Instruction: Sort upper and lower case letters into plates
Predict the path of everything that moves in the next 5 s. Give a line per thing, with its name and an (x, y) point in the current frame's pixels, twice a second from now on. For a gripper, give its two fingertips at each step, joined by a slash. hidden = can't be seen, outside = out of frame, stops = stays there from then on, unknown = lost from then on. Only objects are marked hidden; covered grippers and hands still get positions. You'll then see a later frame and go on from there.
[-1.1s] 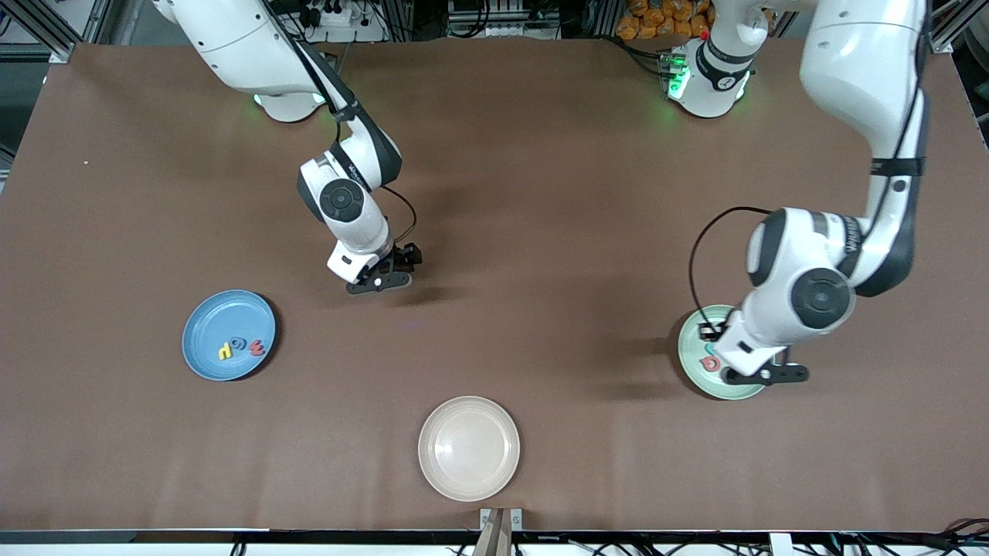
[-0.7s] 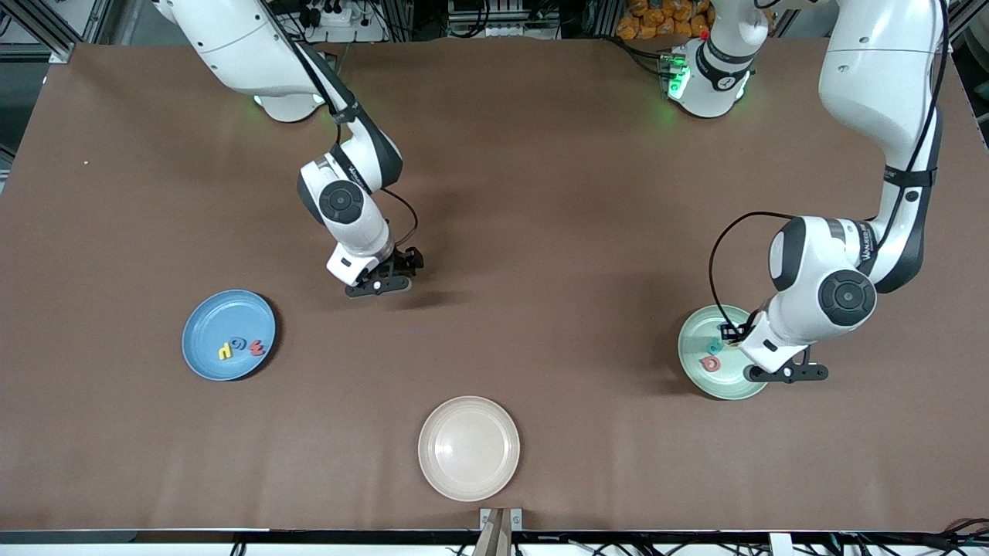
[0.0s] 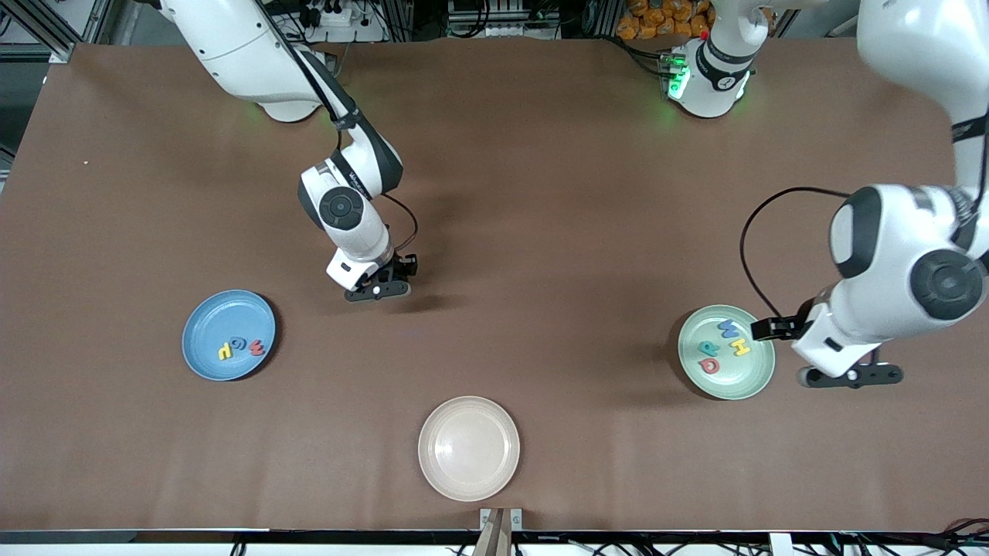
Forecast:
robot's left gripper: (760, 338)/(812, 334) (805, 302)/(866, 296) (838, 262)/(901, 253) (884, 228)/(948, 217) (896, 218)/(962, 206) (891, 208)/(960, 197) (897, 187)/(967, 175) (884, 179)/(953, 167) (883, 177)/(953, 169) (884, 177)/(954, 169) (864, 182)/(934, 177)
robot's right gripper: (382, 282)/(406, 278) (378, 294)/(389, 292) (268, 322)/(280, 319) (200, 328)/(226, 320) (178, 336)/(224, 323) (200, 287)/(249, 277) (152, 274)/(210, 265) (51, 243)/(119, 240) (28, 221)/(96, 220) stops

